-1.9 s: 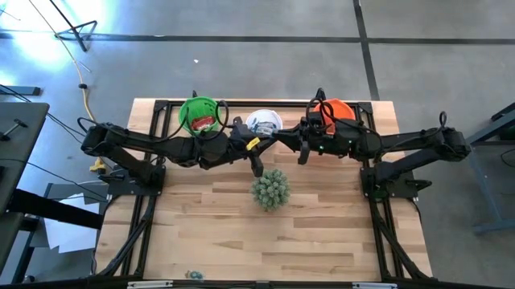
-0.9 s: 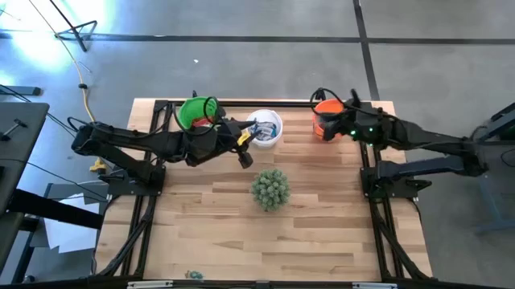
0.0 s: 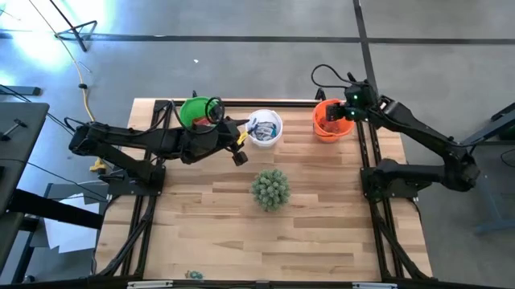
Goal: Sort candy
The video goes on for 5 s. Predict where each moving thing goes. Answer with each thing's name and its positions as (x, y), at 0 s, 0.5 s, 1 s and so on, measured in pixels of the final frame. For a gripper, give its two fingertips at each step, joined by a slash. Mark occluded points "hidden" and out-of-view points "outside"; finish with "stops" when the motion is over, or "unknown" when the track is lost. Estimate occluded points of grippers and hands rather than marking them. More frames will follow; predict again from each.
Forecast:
robot's left gripper: (250, 121)/(254, 128) (249, 124)/(253, 131) (248, 125)/(251, 132) (247, 126)/(251, 133) (246, 129)/(250, 136) (246, 130)/(250, 136) (246, 130)/(250, 137) (246, 130)/(250, 136) (239, 147)/(242, 154) (219, 195)/(220, 200) (200, 255)/(199, 261)
robot's right gripper: (329, 108)/(337, 107) (333, 112)/(342, 109) (325, 119)/(329, 110) (327, 105)/(335, 108) (329, 118)/(339, 116) (324, 125)/(333, 124) (332, 120)/(332, 120) (333, 117)/(339, 116) (324, 126)/(332, 126) (302, 159)/(308, 157) (306, 192)/(311, 189)

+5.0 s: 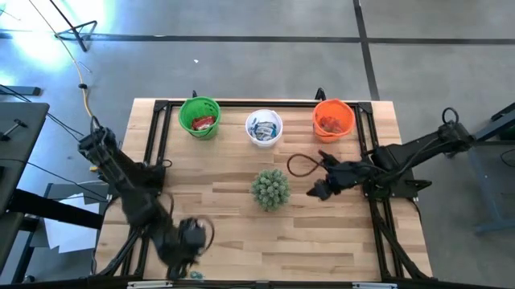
teal wrapped candy: (194, 275) (194, 275) hidden hidden hidden hidden hidden (246, 222) (257, 193) (262, 166) (264, 148)
robot's left gripper: (200, 255)/(199, 261) (196, 267)/(195, 274) (183, 273)/(181, 280) (188, 271)/(184, 283) (196, 270)/(192, 283) (195, 273)/(195, 274) (209, 265)/(209, 265) (245, 223)/(245, 223) (256, 196)/(256, 196) (262, 166)/(262, 166) (263, 148)/(263, 148)
robot's right gripper: (306, 192)/(311, 189) (310, 202)/(315, 198) (310, 202)/(315, 198) (310, 202)/(315, 198) (310, 202)/(315, 198) (310, 202)/(315, 198) (310, 202)/(315, 198) (310, 202)/(315, 198) (312, 205)/(315, 200) (304, 173)/(309, 168) (302, 152)/(309, 148)

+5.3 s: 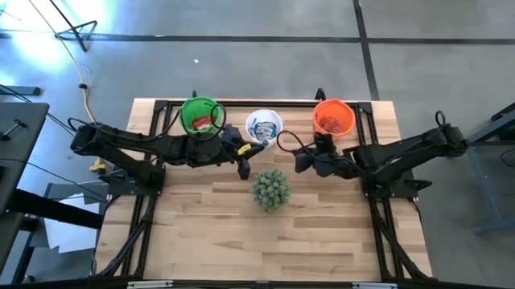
teal wrapped candy: (265, 144) (266, 148) (267, 145) (268, 143) (270, 143) (270, 140) (270, 143) (281, 136) hidden hidden hidden
robot's left gripper: (263, 147)/(263, 147) (265, 151)/(265, 151) (266, 148)/(266, 148) (268, 146)/(268, 147) (270, 146)/(270, 146) (270, 142)/(270, 143) (271, 151)/(271, 152) (270, 149)/(272, 155) (269, 141)/(271, 148) (268, 134)/(271, 139) (267, 135)/(270, 140)
robot's right gripper: (293, 151)/(301, 149) (277, 147)/(280, 142) (276, 148)/(278, 143) (269, 145)/(271, 139) (267, 140)/(269, 135) (268, 137)/(268, 136) (267, 137)/(268, 137) (273, 128)/(273, 128) (318, 107)/(318, 107) (342, 101)/(344, 101) (331, 109)/(337, 108)

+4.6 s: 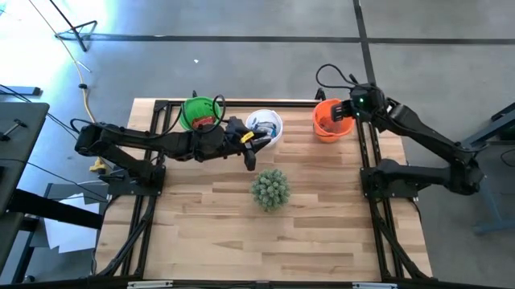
robot's left gripper: (268, 134)/(271, 139) (266, 137)/(269, 141) (254, 149)/(257, 155) (239, 166)/(242, 172) (234, 167)/(237, 174) (238, 166)/(241, 173) (239, 166)/(242, 173) (240, 164)/(242, 170) (237, 155)/(241, 161) (238, 146)/(242, 151) (238, 144)/(242, 148)
robot's right gripper: (341, 102)/(344, 101) (326, 114)/(331, 113) (313, 135)/(315, 132) (302, 177)/(303, 171) (295, 216)/(296, 209) (306, 239)/(304, 233) (317, 230)/(315, 225) (333, 216)/(331, 211) (337, 212)/(335, 208) (341, 210)/(337, 206) (341, 209)/(338, 205)

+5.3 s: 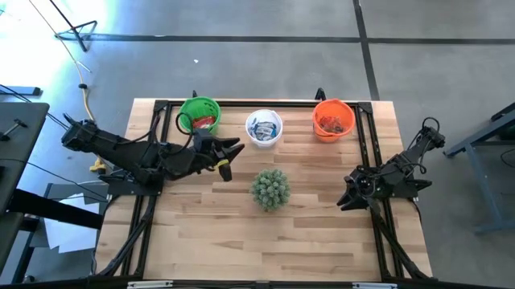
robot's left gripper: (240, 140)/(244, 145) (242, 141)/(245, 146) (242, 139)/(246, 144) (242, 137)/(246, 142) (242, 136)/(246, 140) (238, 130)/(242, 134) (253, 165)/(253, 172) (244, 191)/(241, 198) (225, 160)/(225, 167) (210, 159)/(210, 165) (202, 151)/(202, 158)
robot's right gripper: (341, 209)/(338, 205) (333, 201)/(331, 195) (328, 186)/(328, 179) stops

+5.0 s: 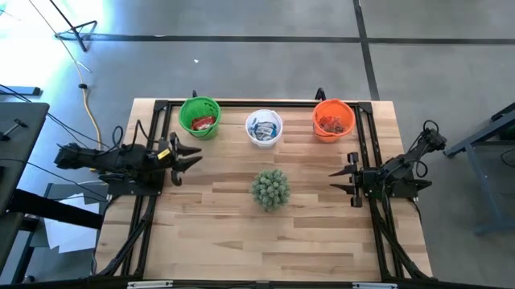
robot's left gripper: (202, 151)/(202, 158) (199, 158)/(199, 164) (203, 164)/(202, 171) (203, 165)/(202, 171) (203, 167)/(202, 172) (203, 175)/(201, 179) stops

